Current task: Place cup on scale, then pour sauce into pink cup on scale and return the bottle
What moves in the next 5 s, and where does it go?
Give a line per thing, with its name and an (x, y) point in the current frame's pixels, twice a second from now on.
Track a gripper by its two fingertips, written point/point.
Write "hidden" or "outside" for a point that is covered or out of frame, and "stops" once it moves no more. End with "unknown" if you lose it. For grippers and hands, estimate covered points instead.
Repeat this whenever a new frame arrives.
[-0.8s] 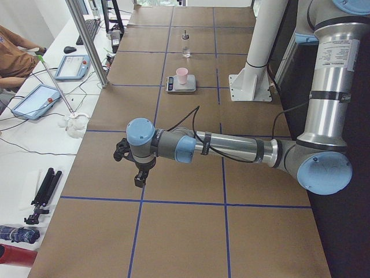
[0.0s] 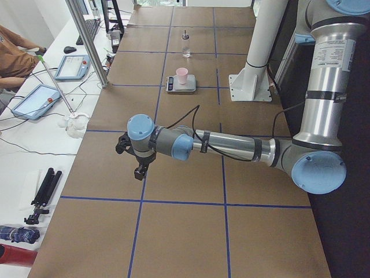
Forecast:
robot's left gripper: (144, 177)/(153, 159) (143, 176)/(153, 159) (144, 176)/(153, 159) (144, 176)/(154, 158) (145, 175)/(154, 158) (148, 178)/(158, 161) (151, 189)/(159, 171) (160, 189)/(166, 170) (156, 184)/(162, 165) (153, 185)/(160, 167) (155, 191)/(161, 172)
robot's right gripper: (179, 3)/outside (181, 4)/outside (183, 5)/(181, 1) (184, 5)/(182, 2) (184, 6)/(182, 2) (184, 5)/(182, 1) (185, 7)/(183, 3) stops

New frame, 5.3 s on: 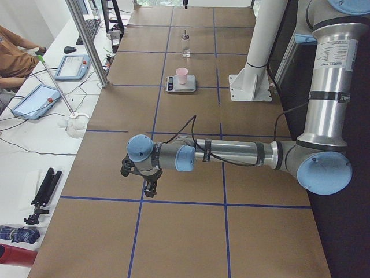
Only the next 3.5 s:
robot's left gripper: (154, 193)/(160, 174) (151, 200)/(157, 179) (144, 200)/(151, 180) (142, 196)/(150, 176) stops

